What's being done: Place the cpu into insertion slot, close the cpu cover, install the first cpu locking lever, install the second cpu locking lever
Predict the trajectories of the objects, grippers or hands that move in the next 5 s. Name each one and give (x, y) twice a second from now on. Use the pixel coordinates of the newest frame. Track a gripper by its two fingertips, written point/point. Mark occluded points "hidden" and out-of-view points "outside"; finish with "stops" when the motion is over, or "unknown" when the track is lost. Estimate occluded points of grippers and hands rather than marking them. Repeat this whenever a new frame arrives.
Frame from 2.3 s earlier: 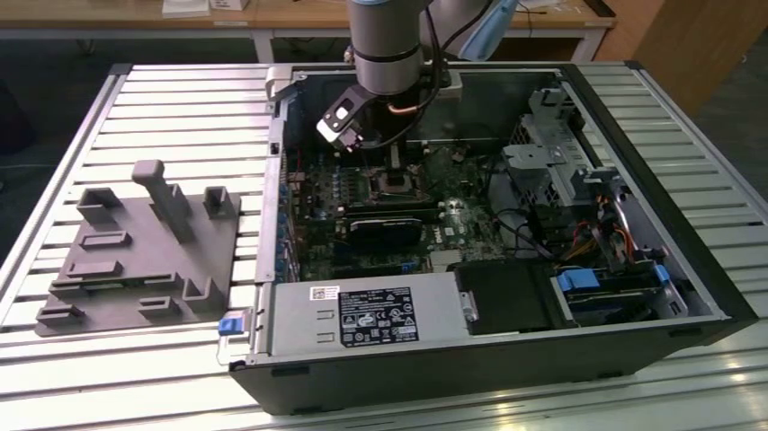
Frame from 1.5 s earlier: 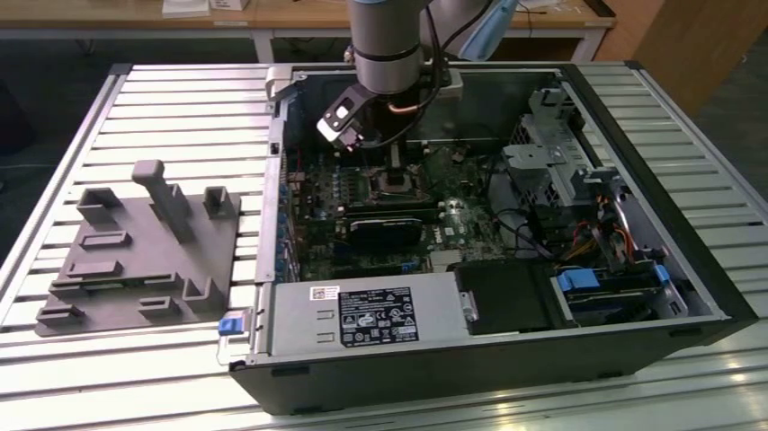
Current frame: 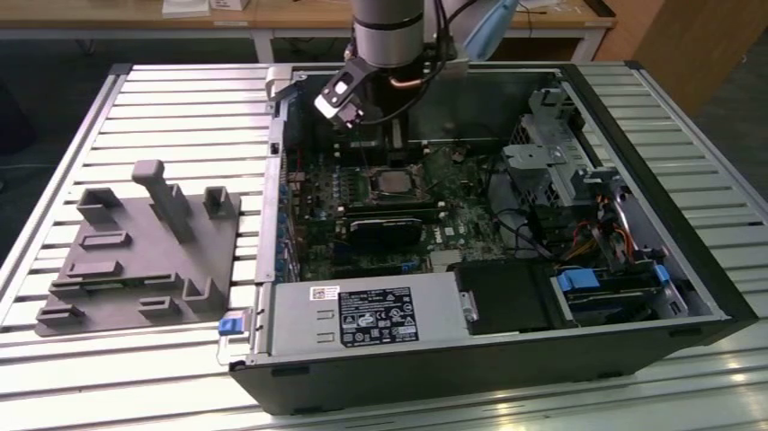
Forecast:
gripper: (397, 172)/(397, 172) (398, 164)/(398, 164) (399, 157)/(399, 157) (399, 156)/(399, 156) (399, 157)/(399, 156) (402, 157)/(402, 157) (402, 157)/(402, 157) (402, 157)/(402, 157) (405, 157)/(405, 157) (411, 156)/(411, 156) (419, 156)/(419, 156)

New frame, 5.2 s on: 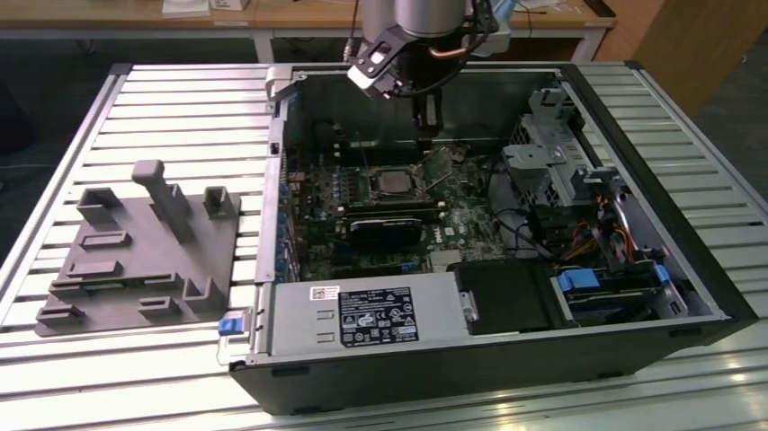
gripper: (422, 156)/(422, 155) (432, 155)/(432, 155) (442, 154)/(442, 154) (452, 153)/(452, 153) (459, 154)/(459, 154) (461, 157)/(461, 156) (462, 160)/(462, 160) (461, 164)/(461, 164) (459, 167)/(458, 167) stops

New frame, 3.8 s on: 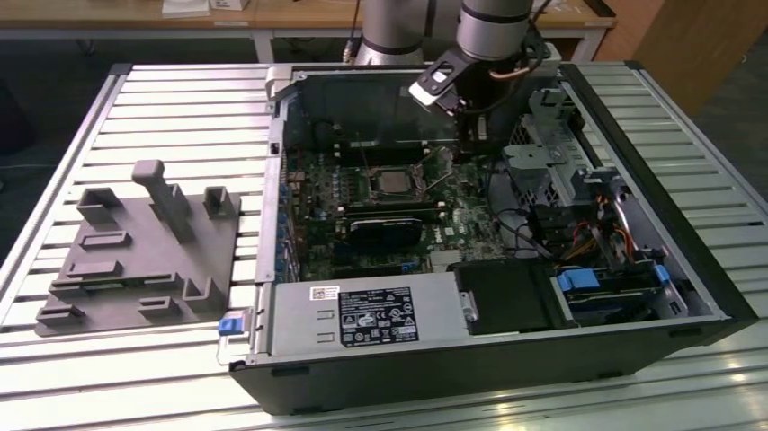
metal CPU socket cover: (437, 169) (437, 169) (437, 169) (437, 169) (436, 168) (434, 167) (431, 165) (426, 164) (418, 167) (405, 175) (395, 181)
gripper: (460, 166)/(459, 166) (457, 168)/(457, 168) (457, 169)/(457, 168) (454, 169)/(454, 169) (451, 169)/(451, 169) (448, 169)/(448, 169) (442, 169)/(442, 169) (435, 170)/(435, 169) (429, 170)/(428, 170) (423, 170)/(422, 170) (418, 170)/(418, 170)

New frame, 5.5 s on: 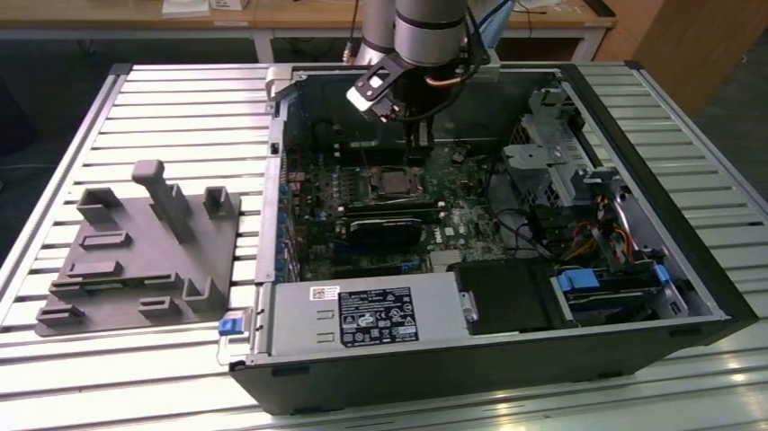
gripper: (412, 171)/(412, 170) (406, 173)/(406, 172) (403, 174)/(403, 174) (401, 174)/(401, 174) (398, 176)/(398, 176) stops

